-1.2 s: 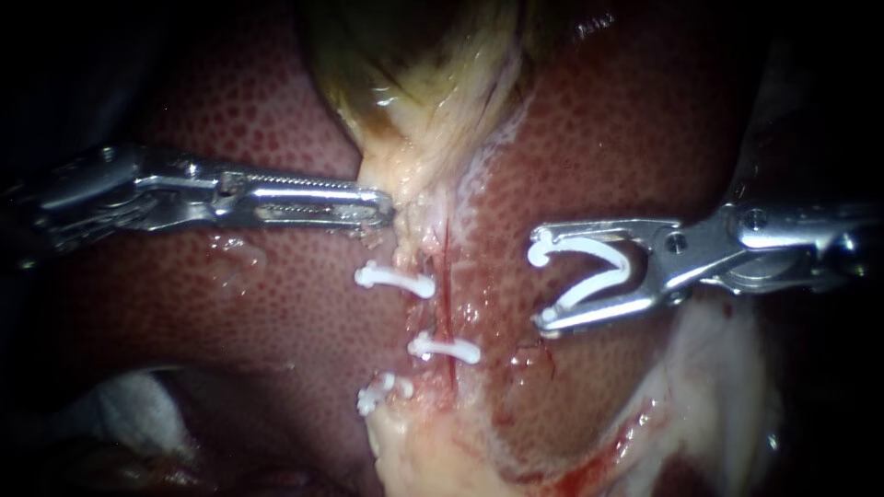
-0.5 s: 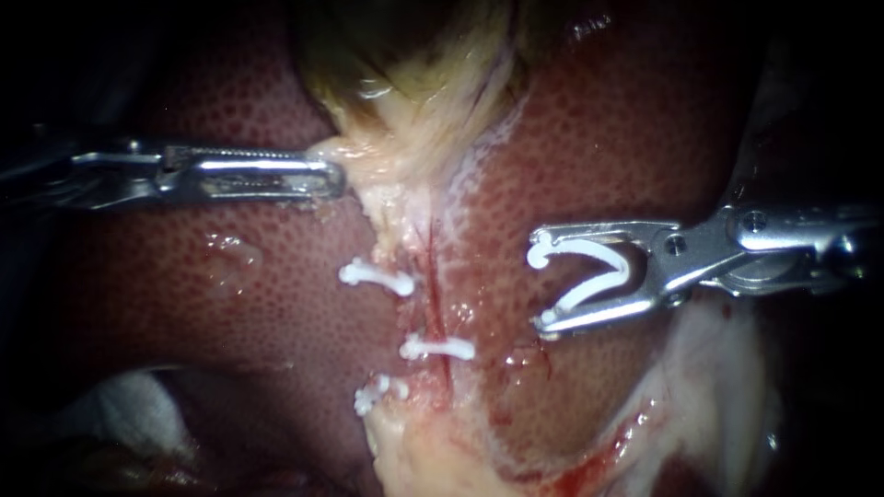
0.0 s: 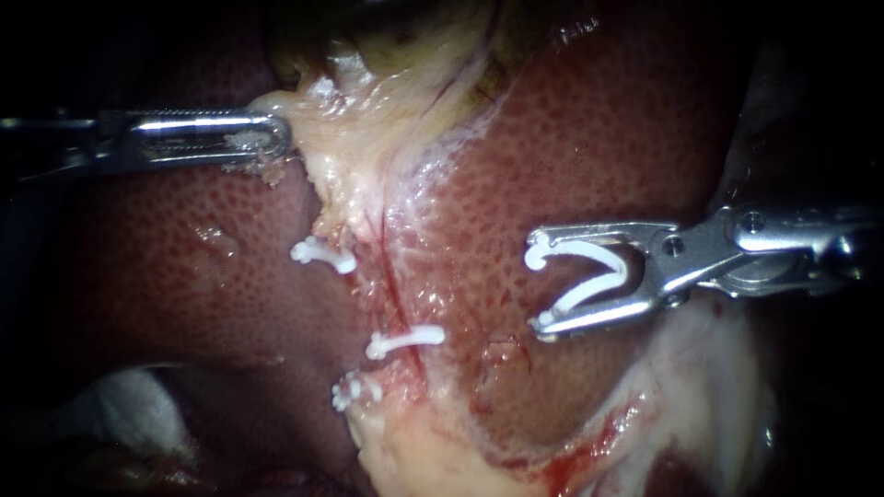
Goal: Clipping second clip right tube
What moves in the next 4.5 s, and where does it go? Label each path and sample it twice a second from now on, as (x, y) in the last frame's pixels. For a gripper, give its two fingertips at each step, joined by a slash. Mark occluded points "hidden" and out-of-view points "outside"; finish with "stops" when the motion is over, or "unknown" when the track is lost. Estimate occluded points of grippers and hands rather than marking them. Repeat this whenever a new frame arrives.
white surgical clip: (577, 279) (534, 291) (474, 307) (434, 316) (414, 329) (402, 348) (399, 351) (398, 349) (399, 345) (402, 341)
closed white surgical clip: (406, 340) (406, 341) (406, 344) (405, 345) (403, 349) (399, 354) (397, 355) (397, 356) stops
right gripper: (529, 236)/(536, 335) (489, 250)/(495, 345) (435, 273)/(438, 356) (404, 285)/(399, 360) (385, 300)/(379, 372) (368, 321)/(367, 390) (363, 328)/(363, 390) (362, 334)/(361, 380) (362, 342)/(358, 368) (363, 341)/(362, 360)

